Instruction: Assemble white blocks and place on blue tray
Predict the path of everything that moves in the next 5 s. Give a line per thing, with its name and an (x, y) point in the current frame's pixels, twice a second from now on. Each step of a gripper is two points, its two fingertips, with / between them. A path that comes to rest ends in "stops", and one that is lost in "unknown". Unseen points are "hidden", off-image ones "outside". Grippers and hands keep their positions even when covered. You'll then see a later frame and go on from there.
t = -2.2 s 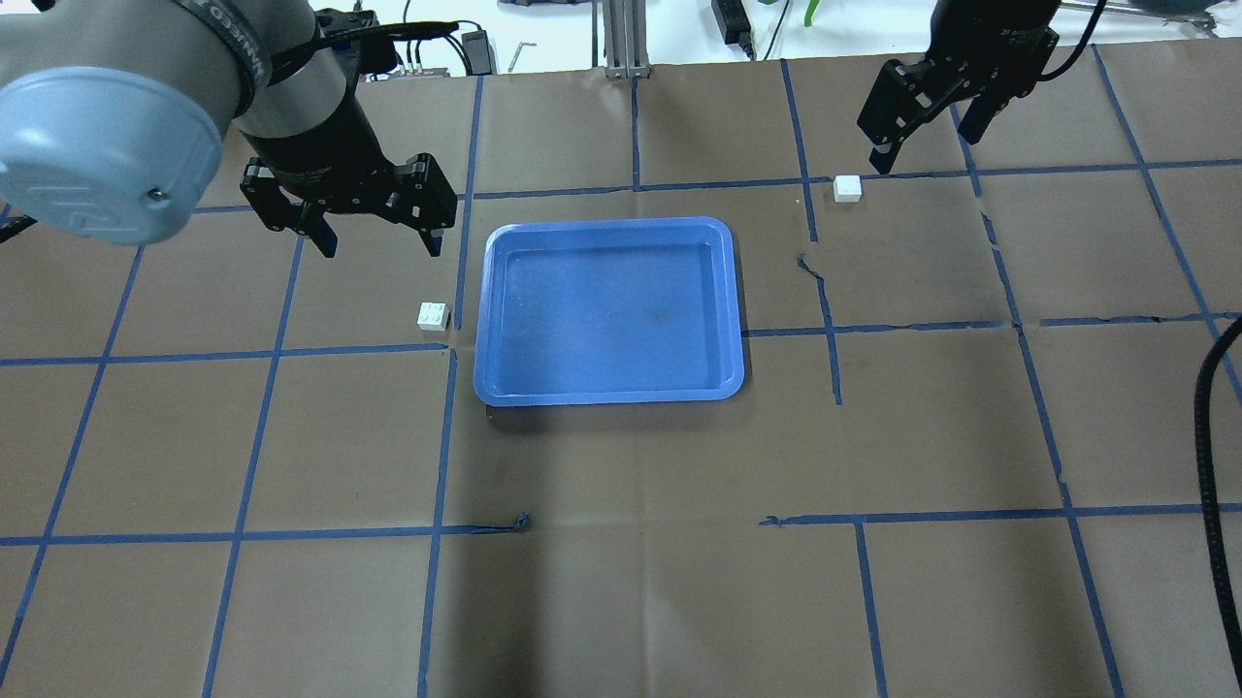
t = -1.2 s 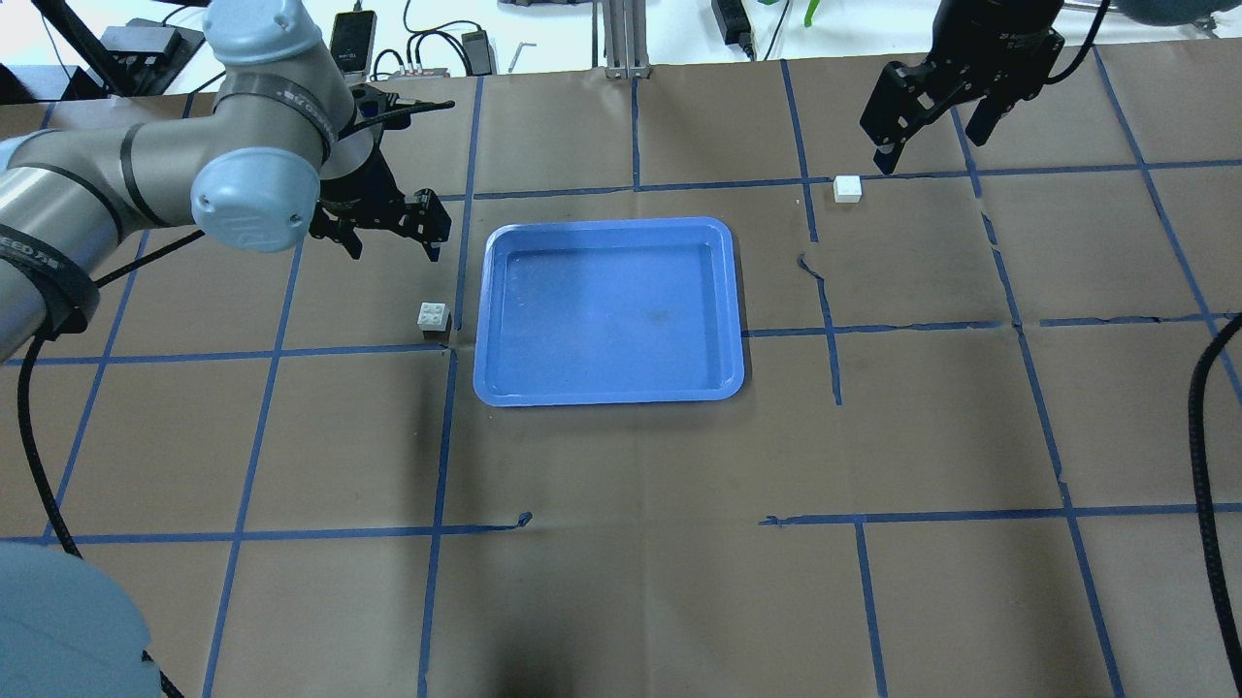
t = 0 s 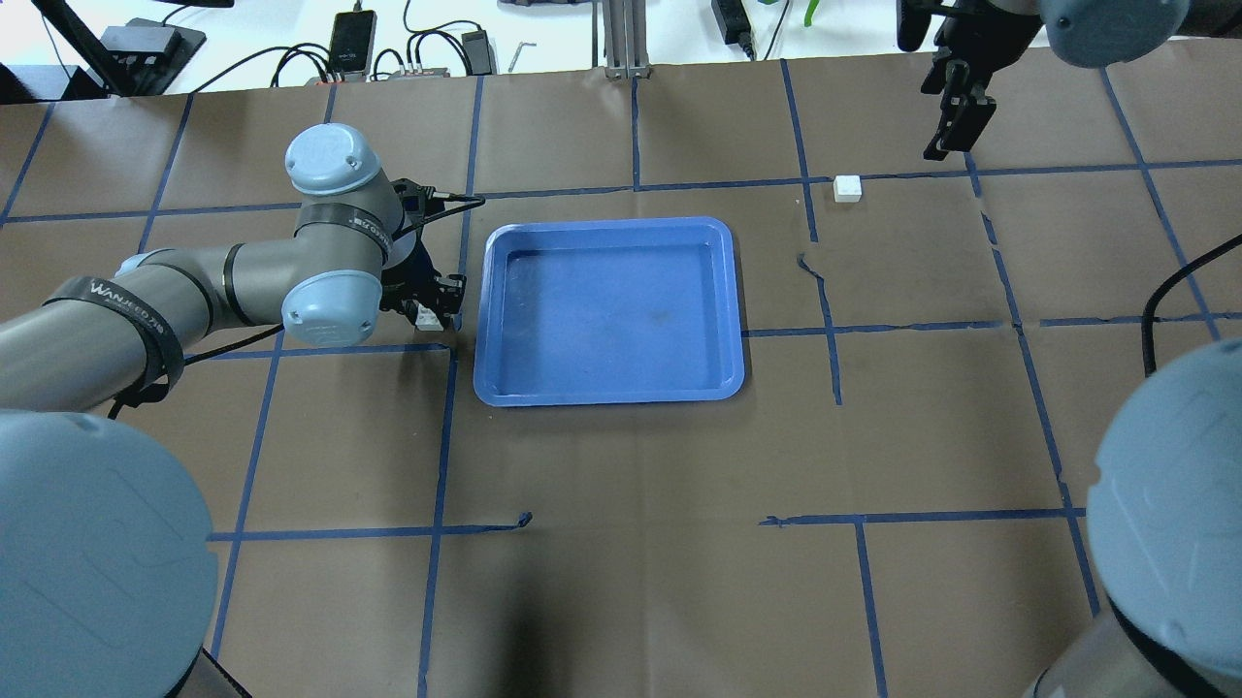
white block: (433, 316) (459, 296) (501, 293) hidden hidden hidden hidden (598, 334) stops
white block: (846, 188) (846, 188) (846, 188) (846, 188) (846, 188) (849, 180) (854, 168) (859, 156) (811, 173) (729, 200) (660, 244)
robot's left gripper: (414, 317)/(447, 318) (429, 294)/(453, 296) (519, 296)/(540, 309) (564, 316)/(574, 337) (587, 325)/(590, 348) (592, 326)/(595, 349) (596, 320)/(599, 354) (587, 287)/(595, 350) (548, 264)/(556, 334) (463, 251)/(477, 328) (370, 256)/(415, 328)
robot's right gripper: (930, 154)/(928, 93) (903, 156)/(888, 101) (884, 192)/(870, 142) (866, 206)/(855, 158) (860, 218)/(850, 171) (850, 206)/(845, 178) (849, 196)/(846, 177) (859, 169)/(856, 149) (823, 176)/(821, 155) (724, 213)/(726, 191) (637, 260)/(643, 237)

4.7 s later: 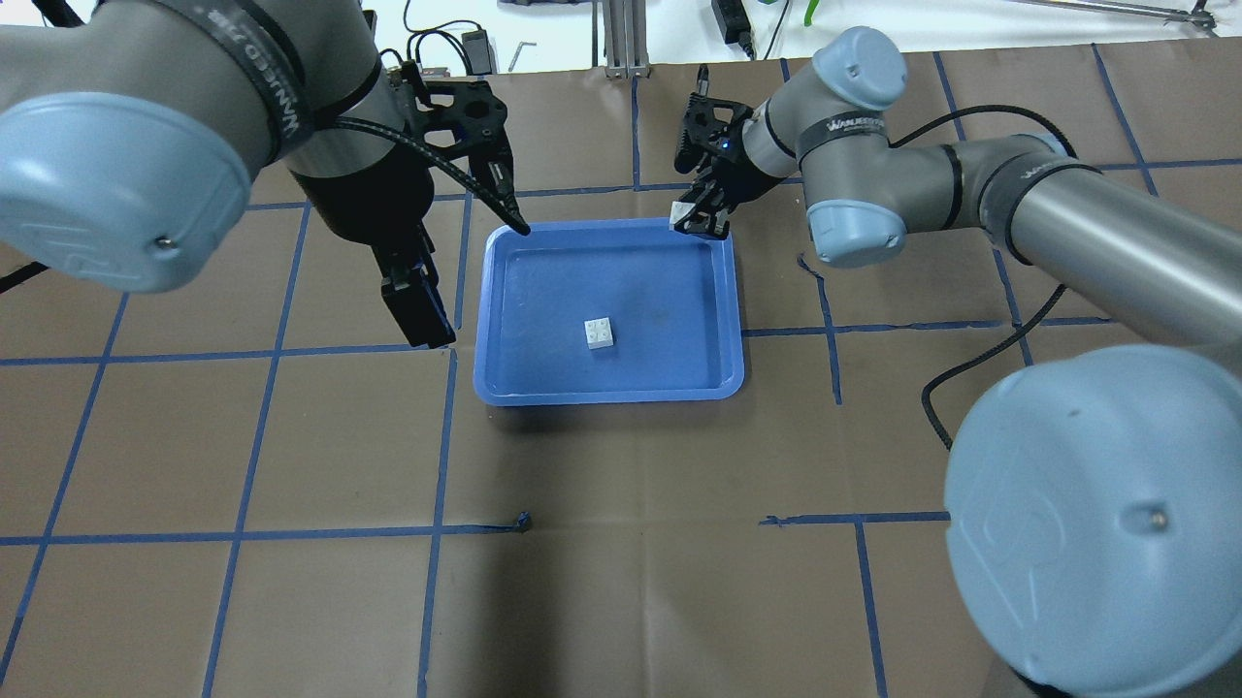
white block: (685, 215) (641, 265) (635, 287) (630, 309) (625, 325) (618, 329) (612, 333) (609, 336) stops
robot's left gripper: (423, 258)/(444, 338) (348, 252)/(417, 308) (304, 235)/(409, 238) (293, 233)/(399, 216) (292, 229)/(398, 214) (282, 223)/(388, 214) stops
robot's right gripper: (679, 230)/(682, 208) (635, 279)/(641, 256) (633, 320)/(638, 296) (625, 335)/(629, 312) (620, 337)/(624, 314) (613, 340)/(617, 317) (610, 344)/(614, 321) (609, 346)/(613, 323) (604, 350)/(608, 327) stops

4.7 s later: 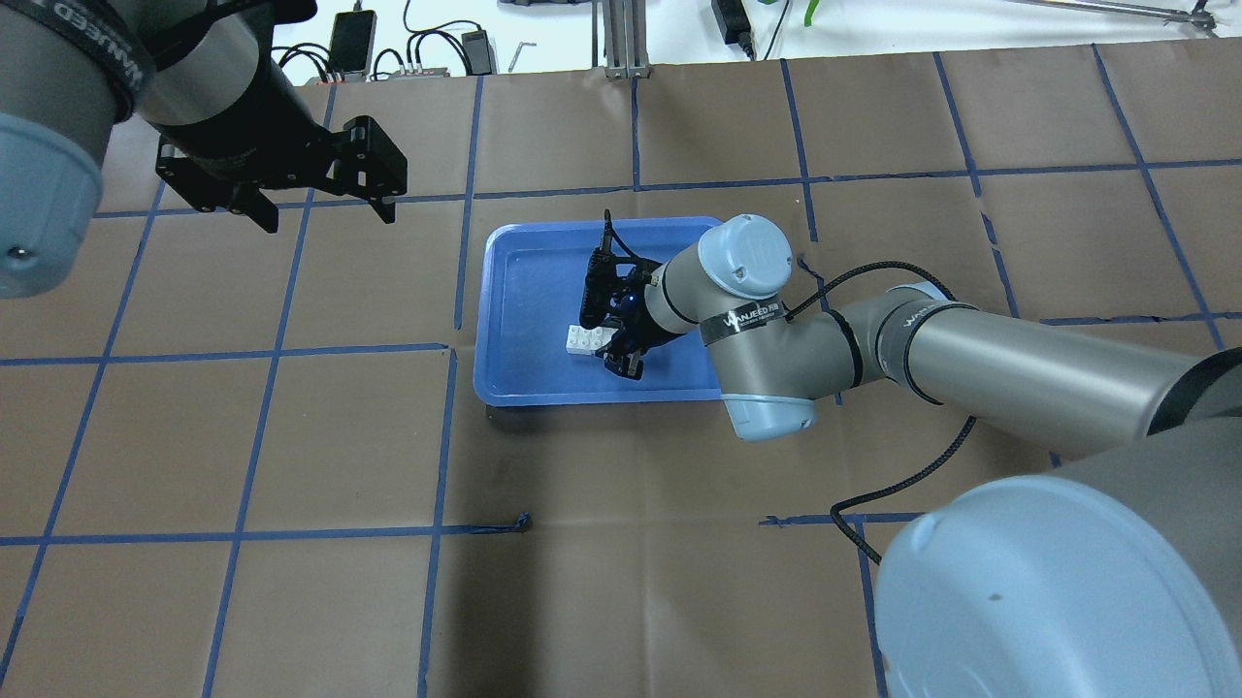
robot's left gripper: (281, 223)/(387, 213) (280, 222)/(387, 212) (282, 221)/(388, 212) (299, 230)/(403, 223) (302, 228)/(405, 221) (301, 225)/(403, 217) (312, 226)/(413, 217) (313, 225)/(414, 215) (311, 222)/(412, 212) stops
robot's right gripper: (602, 353)/(606, 330) (600, 355)/(604, 331) (600, 354)/(603, 330) (599, 356)/(603, 328) (599, 362)/(606, 320) (603, 358)/(622, 298) (641, 349)/(679, 296) (713, 326)/(768, 286) (784, 254)/(859, 230) (853, 204)/(951, 186) (877, 207)/(984, 193)

